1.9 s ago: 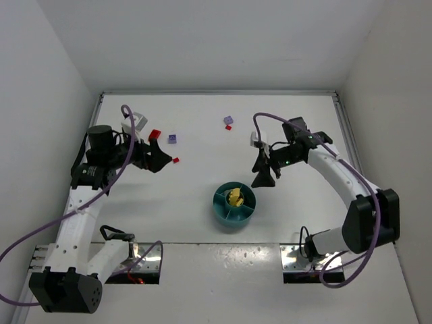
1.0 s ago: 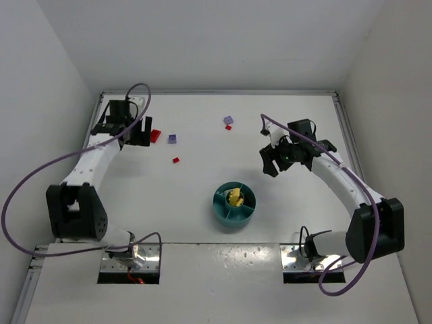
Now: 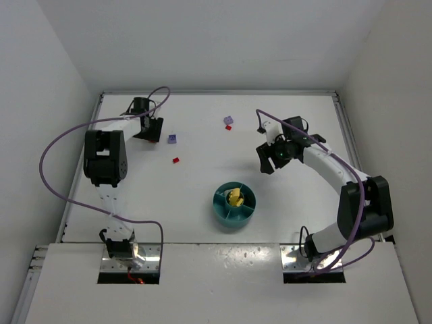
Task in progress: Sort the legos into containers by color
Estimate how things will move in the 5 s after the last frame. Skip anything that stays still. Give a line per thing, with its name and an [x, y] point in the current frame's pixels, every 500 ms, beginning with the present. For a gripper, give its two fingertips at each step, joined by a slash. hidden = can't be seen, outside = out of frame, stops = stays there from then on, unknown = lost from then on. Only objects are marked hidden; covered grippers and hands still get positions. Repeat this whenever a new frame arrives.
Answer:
large red lego brick: [155, 136] [153, 139] [172, 140] [196, 160] [208, 153] [211, 153] [217, 158] [232, 181] [232, 208] [223, 206] [221, 205]
robot's left gripper: [143, 137]/[157, 140] [149, 135]/[155, 137] [169, 142]/[172, 150] [190, 159]/[192, 168] [202, 152]/[206, 160] [205, 153]/[208, 160] [198, 148]/[207, 163] [157, 125]/[180, 137] [157, 141]/[179, 149] [150, 139]/[173, 146] [144, 143]/[168, 147]
robot's right gripper: [261, 170]/[273, 162] [262, 170]/[273, 162] [261, 167]/[272, 159] [240, 164]/[243, 160] [225, 147]/[226, 150] [211, 149]/[212, 153] [213, 150]/[213, 151] [236, 187]/[237, 185] [230, 204]/[231, 200] [220, 204]/[221, 199] [220, 203]/[222, 195]

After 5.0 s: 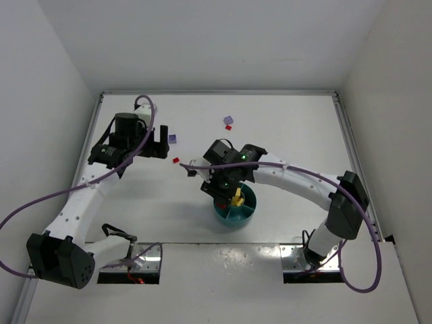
small red lego brick: [176, 160] [176, 160] [176, 160] hidden hidden [207, 178] [217, 198] [219, 204] stops
robot's left gripper: [144, 143]/[168, 147] [160, 162]/[173, 169] [169, 160]/[176, 165] [173, 157]/[178, 161] [176, 166]/[178, 167] [206, 173]/[208, 176] [218, 200]/[219, 203] [218, 200]/[220, 204] [217, 185]/[222, 195] [166, 123]/[183, 131] [160, 130]/[177, 135]
robot's right gripper: [220, 203]/[222, 195] [210, 184]/[215, 173] [225, 162]/[232, 153] [233, 155]/[241, 147] [244, 147]/[253, 141] [258, 137]/[268, 135] [263, 135]/[273, 133] [263, 135]/[273, 133] [262, 135]/[271, 134] [234, 133]/[242, 130] [233, 136]/[241, 129]

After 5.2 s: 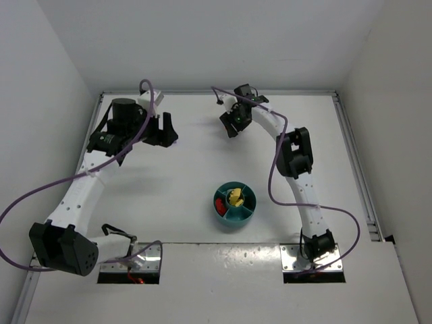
small red lego brick: hidden hidden hidden [231, 157] [222, 195] [218, 209] [219, 207] stops
robot's left gripper: [160, 130]/[177, 136] [161, 132]/[178, 136] [160, 133]/[177, 137] [144, 130]/[167, 134] [127, 135]/[152, 135] [128, 137]/[152, 137] [129, 138]/[153, 139] [130, 138]/[154, 140] [143, 145]/[161, 149] [166, 141]/[183, 144] [165, 139]/[181, 140]
robot's right gripper: [230, 136]/[238, 129] [225, 132]/[231, 126] [226, 133]/[227, 132] [233, 139]/[234, 137] [225, 199]/[225, 196] [221, 211]/[221, 209] [222, 204]/[222, 201] [221, 204]/[221, 195] [212, 182]/[215, 172] [237, 150]/[251, 137] [245, 147]/[261, 136]

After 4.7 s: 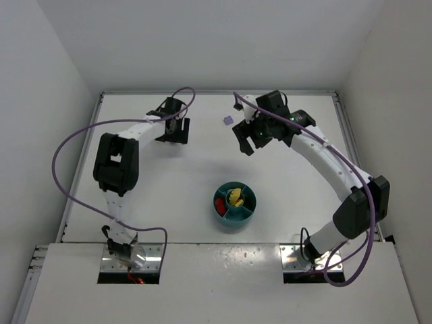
purple lego brick: [172, 139] [172, 139] hidden hidden [177, 144] [181, 145] [206, 179] hidden hidden hidden hidden
light purple lego brick: [228, 120] [228, 120] [228, 120] [228, 120] [228, 120] hidden [264, 124] [266, 152] [270, 163] stops
robot's left gripper: [165, 140]/[182, 143] [167, 139]/[180, 140] [172, 142]/[179, 143] [172, 139]/[179, 141] [172, 146]/[179, 148] [172, 139]/[179, 142] [205, 179]/[207, 186] [229, 216]/[229, 225] [236, 217]/[236, 225] [235, 209]/[236, 217] [233, 198]/[236, 215]
robot's right gripper: [242, 149]/[257, 137] [248, 145]/[264, 135] [235, 120]/[253, 112] [226, 130]/[241, 121] [224, 126]/[237, 119] [228, 122]/[233, 120] [251, 122]/[257, 119] [266, 159]/[272, 156] [270, 165]/[275, 161] stops

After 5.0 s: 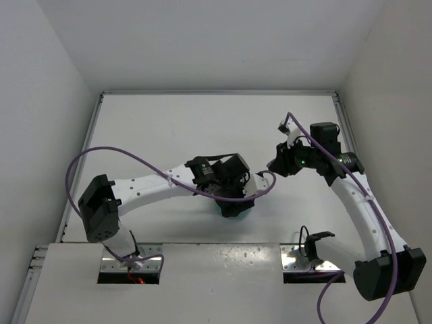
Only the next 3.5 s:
light purple lego brick: [271, 165] [260, 185] [241, 200] hidden [234, 208] stops
robot's left gripper: [233, 198]/[236, 215] [211, 137]/[223, 152] [171, 141]/[187, 146] [168, 140]/[184, 145] [169, 140]/[185, 145] [169, 140]/[186, 145] [168, 139]/[186, 144] [159, 137]/[181, 142]
robot's right gripper: [270, 167]/[275, 163] [262, 187]/[264, 181] [242, 204]/[242, 197] [236, 193]/[236, 185] [237, 205]/[236, 198] [237, 205]/[236, 197] [236, 207]/[234, 194] [232, 176]/[234, 164]

